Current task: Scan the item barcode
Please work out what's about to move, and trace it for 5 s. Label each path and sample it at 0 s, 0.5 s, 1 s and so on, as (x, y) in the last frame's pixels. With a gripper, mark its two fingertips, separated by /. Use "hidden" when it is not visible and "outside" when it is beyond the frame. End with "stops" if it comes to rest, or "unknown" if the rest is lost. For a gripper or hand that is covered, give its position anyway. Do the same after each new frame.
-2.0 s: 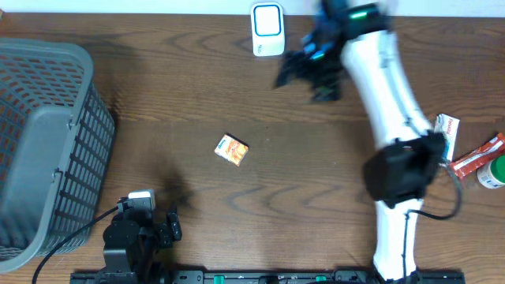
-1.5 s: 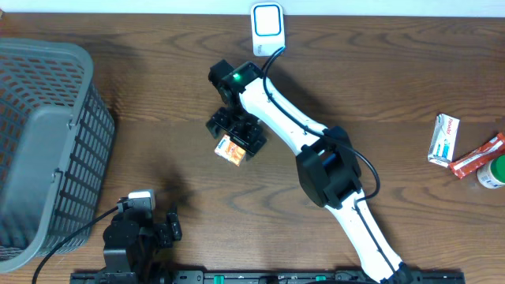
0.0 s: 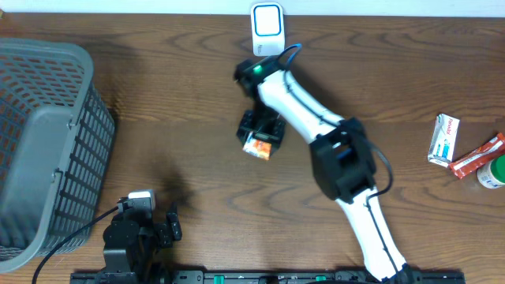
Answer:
small orange and white packet: (258, 146) (284, 141) (287, 146) (287, 146) (287, 146) (287, 146) (287, 145) (286, 144) (282, 141) (271, 135) (271, 135)
robot's right gripper: (246, 146)/(268, 153) (282, 123)/(304, 137) (291, 126)/(323, 141) (271, 133)/(288, 158) (282, 133)/(294, 153) (315, 149)/(315, 149) (296, 165)/(296, 165) (313, 139)/(313, 139) (298, 148)/(300, 149) (283, 126)/(311, 138) (248, 122)/(283, 131)

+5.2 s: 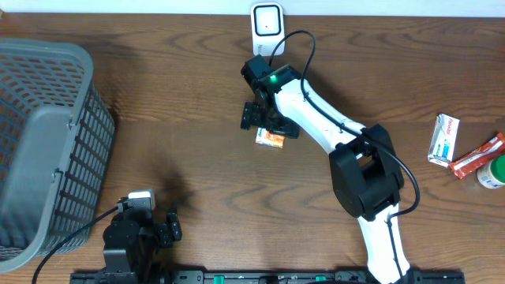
small orange and white packet: (271, 135) (271, 135) (281, 137) (288, 139) (276, 84) hidden hidden hidden hidden (477, 140) (477, 140)
robot's right gripper: (250, 127)/(285, 134) (257, 135)/(285, 140) (271, 144)/(293, 146) (276, 140)/(298, 145) (261, 98)/(279, 100) (256, 7)/(276, 4) (257, 15)/(278, 13) (314, 25)/(339, 21) (442, 110)/(469, 117) (465, 39)/outside outside

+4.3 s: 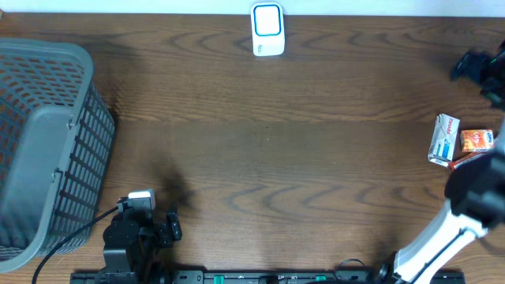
robot's left gripper: (139, 206)/(174, 204) (139, 206)/(174, 204) (139, 206)/(174, 204) (139, 206)/(174, 204) (139, 206)/(174, 204) (139, 206)/(174, 204) (139, 206)/(174, 204) (134, 192)/(170, 190) (129, 163)/(165, 160) stops
robot's right gripper: (454, 83)/(491, 107) (484, 67)/outside outside (476, 133)/outside (419, 148)/(445, 163) (397, 154)/(431, 169) (392, 155)/(430, 168) stops

